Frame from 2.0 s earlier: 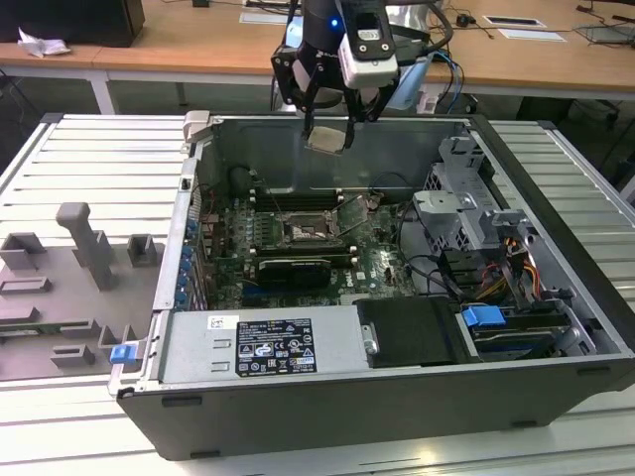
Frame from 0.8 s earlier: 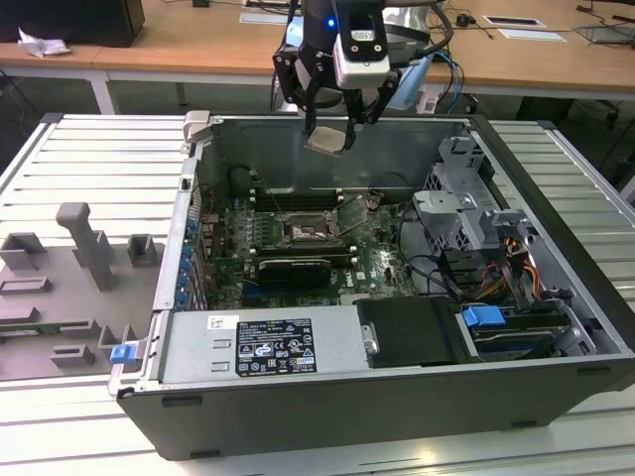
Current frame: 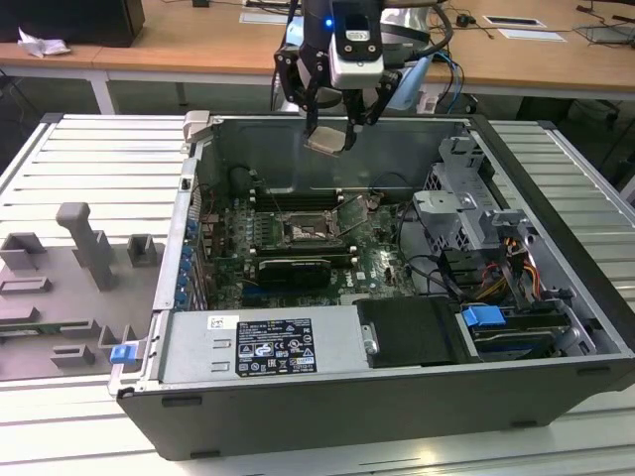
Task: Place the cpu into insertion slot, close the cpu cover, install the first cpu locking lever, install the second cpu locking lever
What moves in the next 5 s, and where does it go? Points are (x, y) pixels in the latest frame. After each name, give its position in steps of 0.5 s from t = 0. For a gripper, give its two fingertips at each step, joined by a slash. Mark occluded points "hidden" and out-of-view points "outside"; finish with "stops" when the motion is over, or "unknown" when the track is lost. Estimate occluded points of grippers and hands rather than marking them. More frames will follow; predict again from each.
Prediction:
silver cpu chip: (326, 141) (326, 141) (326, 142) (326, 142) (326, 142) (326, 144) (326, 148) (326, 152) (326, 154) stops
gripper: (346, 152)/(313, 142) (347, 152)/(314, 141) (347, 153)/(315, 141) (347, 154)/(316, 141) (348, 155)/(318, 141) (348, 157)/(320, 142) (347, 162)/(320, 146) (347, 167)/(321, 151) (347, 169)/(322, 152) (346, 171)/(324, 154) (345, 175)/(326, 155)

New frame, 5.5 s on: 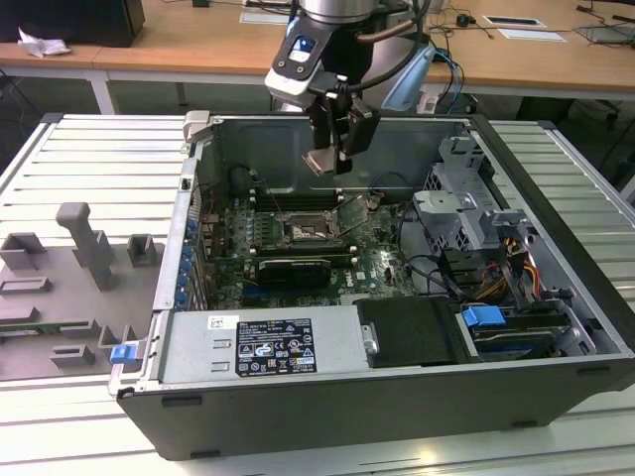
silver cpu chip: (323, 161) (323, 168) (322, 176) (321, 183) (321, 189) (319, 194) (315, 198) (312, 202) (309, 207) (307, 212) (306, 216)
gripper: (341, 178)/(323, 158) (338, 184)/(325, 163) (336, 192)/(325, 171) (334, 201)/(326, 180) (332, 208)/(325, 186) (329, 213)/(322, 192) (324, 218)/(318, 196) (322, 220)/(316, 199) (317, 224)/(312, 203) (312, 229)/(308, 208) (312, 234)/(308, 213)

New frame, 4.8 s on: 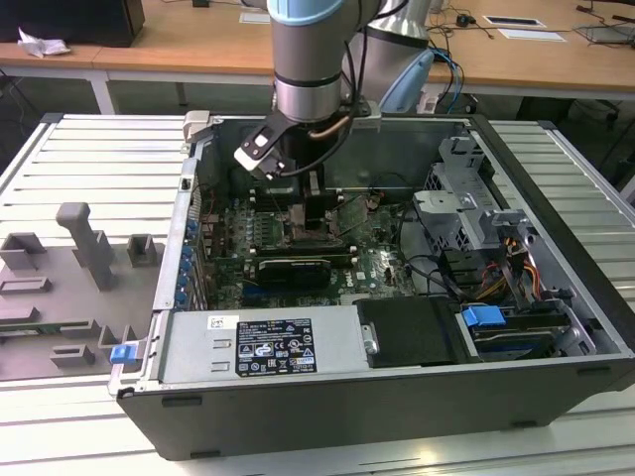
gripper: (312, 232)/(308, 211) (313, 235)/(309, 215) (314, 240)/(310, 220) (313, 241)/(311, 221) (313, 243)/(310, 223) (313, 244)/(310, 223) (313, 245)/(310, 219) (313, 240)/(311, 216) (313, 234)/(311, 221) (312, 226)/(312, 225) (313, 224)/(313, 224)

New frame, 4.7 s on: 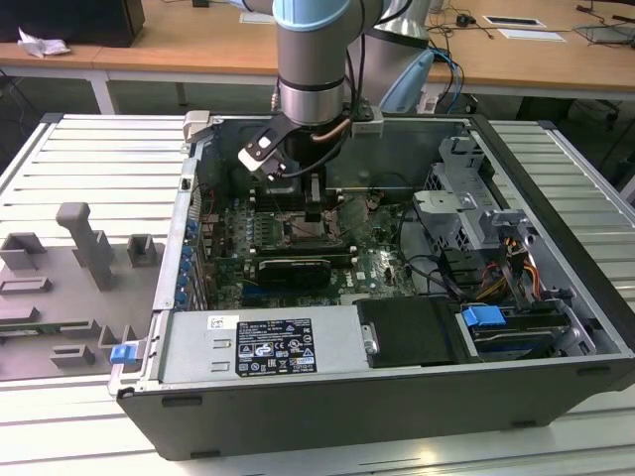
gripper: (312, 225)/(312, 225) (313, 224)/(313, 224) (315, 225)/(315, 224) (316, 224)/(316, 224) (318, 213)/(317, 213) (319, 206)/(319, 205) (326, 205)/(326, 205) (331, 205)/(331, 205) (336, 205)/(336, 205) (339, 205)/(339, 205) (342, 205)/(342, 205)

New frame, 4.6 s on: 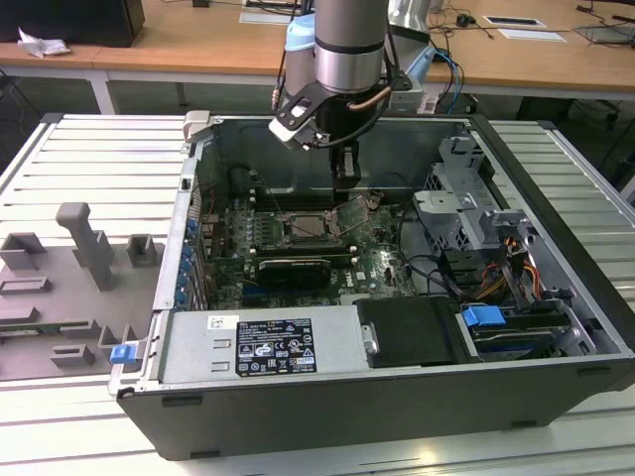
gripper: (339, 205)/(339, 205) (342, 205)/(342, 205) (346, 205)/(345, 205) (349, 205)/(349, 205) (352, 205)/(352, 205) (356, 205)/(356, 204) (359, 205)/(359, 204) (363, 205)/(363, 204) (366, 205)/(366, 204) (372, 205)/(372, 205) (375, 206)/(375, 206)

